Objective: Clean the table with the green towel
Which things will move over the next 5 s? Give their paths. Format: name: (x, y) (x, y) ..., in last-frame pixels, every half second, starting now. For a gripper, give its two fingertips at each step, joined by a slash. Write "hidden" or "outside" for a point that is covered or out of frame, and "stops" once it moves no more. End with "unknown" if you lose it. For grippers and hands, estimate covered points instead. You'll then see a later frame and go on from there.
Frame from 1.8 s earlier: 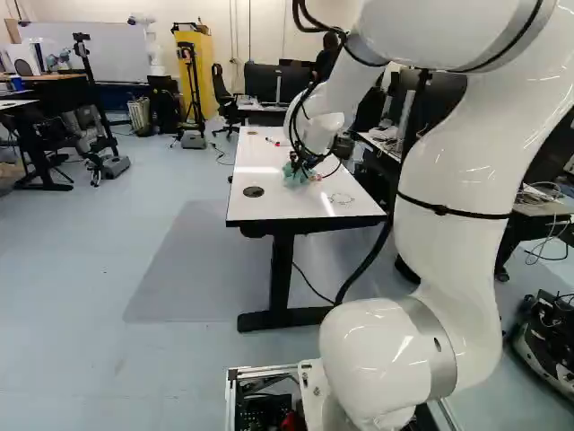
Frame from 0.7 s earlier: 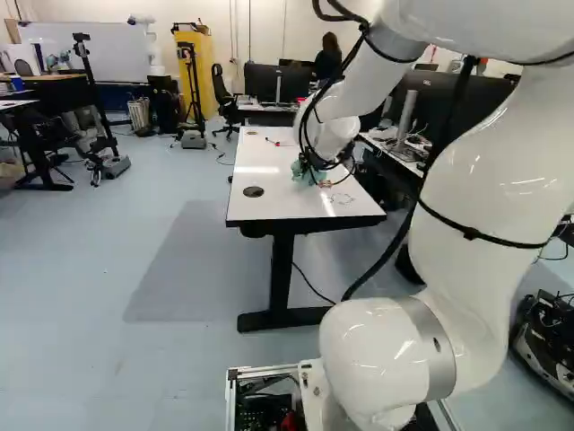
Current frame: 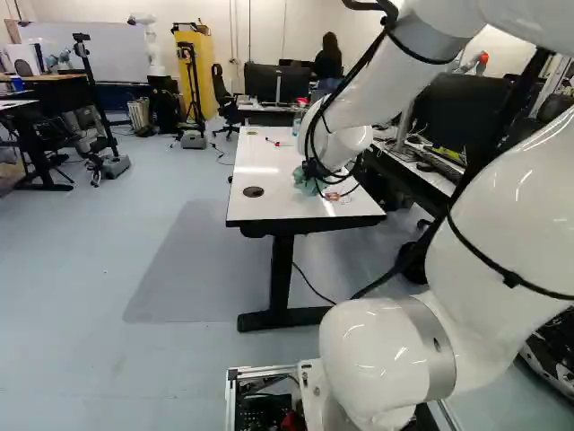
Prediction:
green towel: (310, 181) (310, 182) (310, 182) (313, 185) (314, 187) (313, 189) (313, 190) (313, 190) (317, 188) (328, 188) (340, 189)
robot's right gripper: (307, 179)/(312, 180) (307, 182)/(312, 182) (306, 180)/(311, 181) (310, 182)/(315, 183) (309, 187)/(314, 187) (309, 188)/(314, 189) (309, 191)/(314, 191) (309, 191)/(314, 192) (312, 188)/(317, 188) (324, 187)/(328, 188) (336, 188)/(341, 189)

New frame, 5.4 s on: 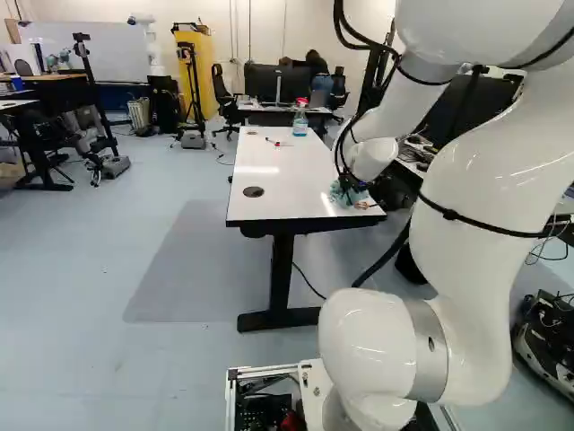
green towel: (348, 192) (341, 195) (333, 198) (330, 197) (331, 192) (341, 191) (352, 192) (359, 196) (354, 200) (341, 199) (328, 198)
robot's right gripper: (344, 192)/(349, 193) (343, 198)/(348, 199) (332, 200)/(337, 201) (321, 197)/(326, 197) (323, 191)/(328, 192) (335, 190)/(339, 191) (347, 191)/(352, 192) (354, 197)/(359, 198) (348, 201)/(353, 202) (335, 201)/(340, 202) (323, 197)/(328, 197)

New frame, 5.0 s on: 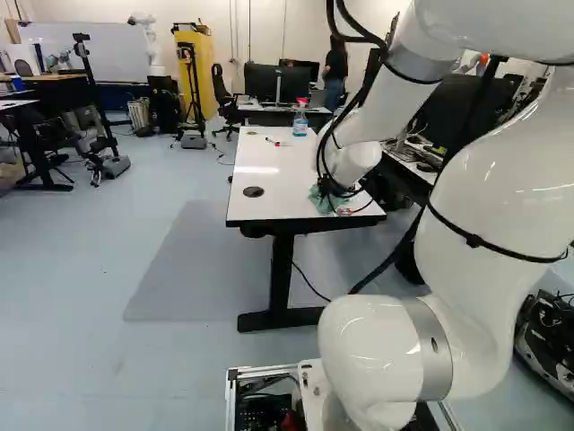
green towel: (328, 198) (326, 194) (326, 194) (326, 195) (325, 194) (324, 194) (324, 194) (314, 181) (318, 173) (321, 175) (320, 180)
robot's right gripper: (323, 197)/(328, 197) (321, 193)/(325, 193) (322, 194)/(327, 194) (322, 195)/(327, 196) (322, 196)/(327, 196) (320, 194)/(325, 194) (319, 195)/(325, 195) (311, 181)/(316, 182) (315, 173)/(319, 174) (318, 175)/(322, 176) (316, 178)/(321, 179)

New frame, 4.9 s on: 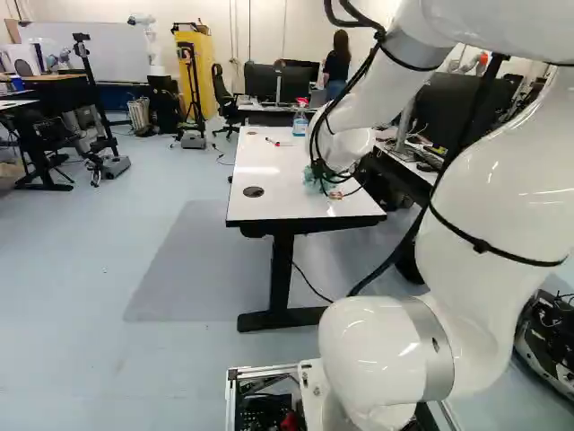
green towel: (320, 179) (319, 185) (319, 189) (318, 191) (317, 192) (321, 191) (326, 189) (331, 188) (342, 188) (352, 191) (352, 197)
robot's right gripper: (317, 177)/(321, 178) (315, 183)/(319, 184) (314, 188)/(318, 188) (314, 189)/(318, 189) (314, 193)/(318, 193) (313, 194)/(318, 194) (315, 191)/(319, 192) (325, 189)/(330, 190) (337, 189)/(341, 190) (348, 192)/(353, 194) (349, 199)/(354, 200)

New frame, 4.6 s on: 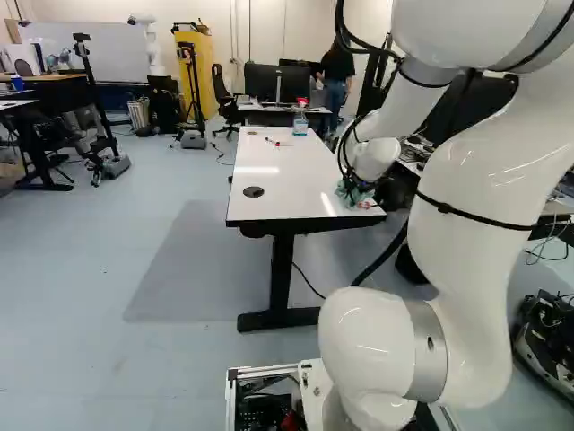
green towel: (354, 192) (351, 198) (343, 201) (333, 198) (332, 194) (342, 191) (353, 193) (353, 196) (345, 200) (335, 202) (328, 201)
robot's right gripper: (349, 194)/(353, 195) (348, 200)/(353, 201) (337, 202)/(341, 203) (324, 200)/(329, 201) (326, 194)/(331, 195) (337, 192)/(341, 193) (349, 193)/(353, 195) (351, 200)/(356, 201) (342, 202)/(347, 203) (329, 202)/(334, 203) (318, 201)/(323, 202)

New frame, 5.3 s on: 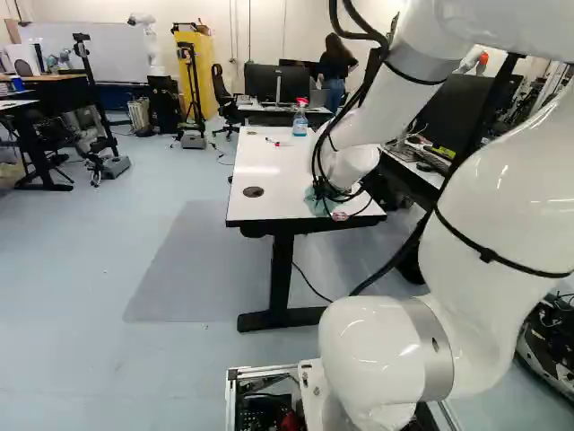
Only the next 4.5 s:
green towel: (324, 200) (323, 195) (323, 193) (325, 193) (326, 195) (323, 195) (310, 193) (295, 189) (280, 184) (267, 180)
robot's right gripper: (318, 199)/(323, 200) (319, 194)/(324, 194) (317, 192)/(322, 193) (323, 194)/(328, 195) (323, 196)/(329, 197) (319, 195)/(325, 195) (306, 194)/(311, 195) (291, 189)/(296, 190) (277, 186)/(282, 186) (264, 180)/(269, 180)

